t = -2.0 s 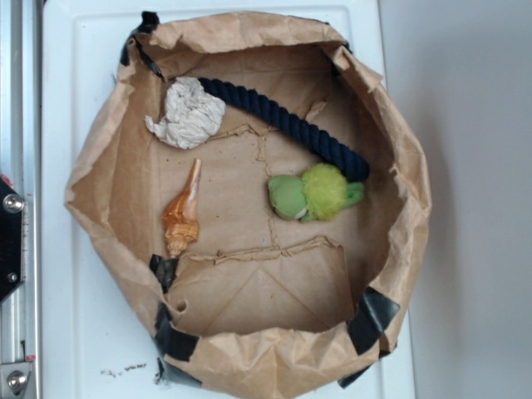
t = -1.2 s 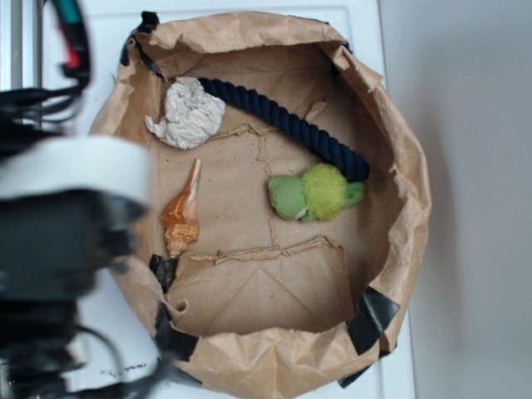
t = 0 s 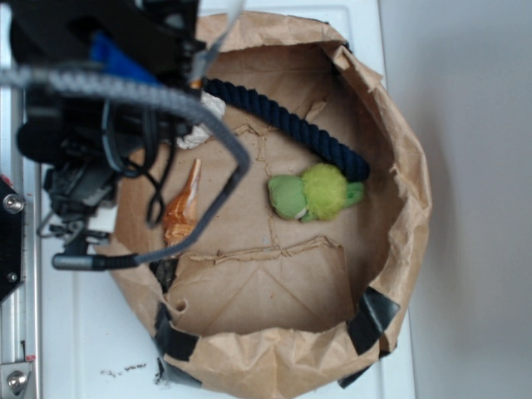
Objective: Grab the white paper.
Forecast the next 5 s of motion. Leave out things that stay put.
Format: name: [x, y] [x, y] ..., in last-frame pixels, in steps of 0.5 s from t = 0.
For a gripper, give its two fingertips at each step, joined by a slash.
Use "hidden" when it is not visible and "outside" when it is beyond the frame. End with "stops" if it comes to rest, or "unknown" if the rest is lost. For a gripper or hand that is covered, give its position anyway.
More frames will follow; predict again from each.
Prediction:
orange spiral seashell: [182, 214] [182, 214] [182, 214] [182, 214] [177, 211] [171, 209] stops
black robot gripper: [116, 208]/[133, 104] [128, 181]/[144, 83] [179, 174]/[192, 88] [207, 172]/[219, 96] [182, 183]/[201, 108] [154, 191]/[180, 121] [155, 181]/[172, 133] [172, 197]/[202, 112] [258, 170]/[280, 91] [244, 167]/[268, 87] [210, 168]/[237, 91]

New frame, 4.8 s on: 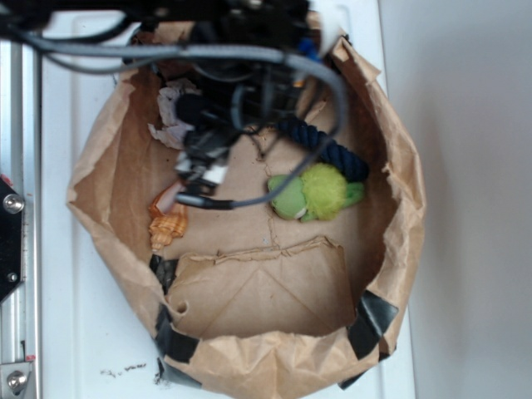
crumpled white paper: [187, 115] [187, 115] [177, 137] [173, 144] [193, 137] [203, 135] [203, 135] [204, 137] [205, 141] stops
brown paper bag: [249, 203] [249, 200] [247, 204] [245, 209] [242, 209] [241, 209] [241, 209] [243, 206] stops
black robot gripper: [213, 171]/[241, 91] [206, 162]/[231, 90] [156, 182]/[186, 106] [124, 193]/[160, 113] [110, 197]/[148, 115] [105, 199]/[143, 116] [105, 199]/[143, 116] [152, 184]/[180, 102] [214, 174]/[239, 94] [257, 167]/[281, 88] [246, 168]/[271, 89]

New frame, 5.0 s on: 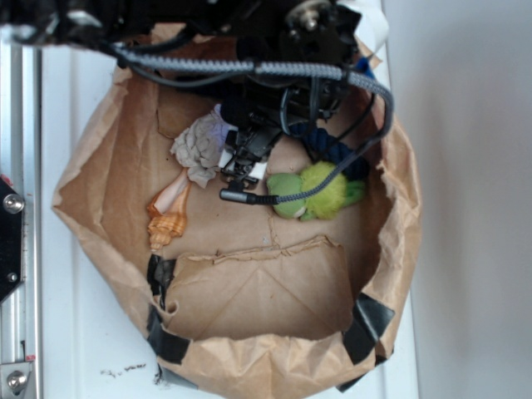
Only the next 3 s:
crumpled white paper: [206, 145] [206, 145] [206, 145] [205, 146] [203, 149] [207, 151] [226, 135]
black robot gripper: [246, 168]/[271, 89] [226, 178]/[255, 99] [218, 178]/[244, 101] [214, 178]/[236, 111] [211, 179]/[229, 126] [217, 179]/[234, 133] [245, 157]/[257, 110]

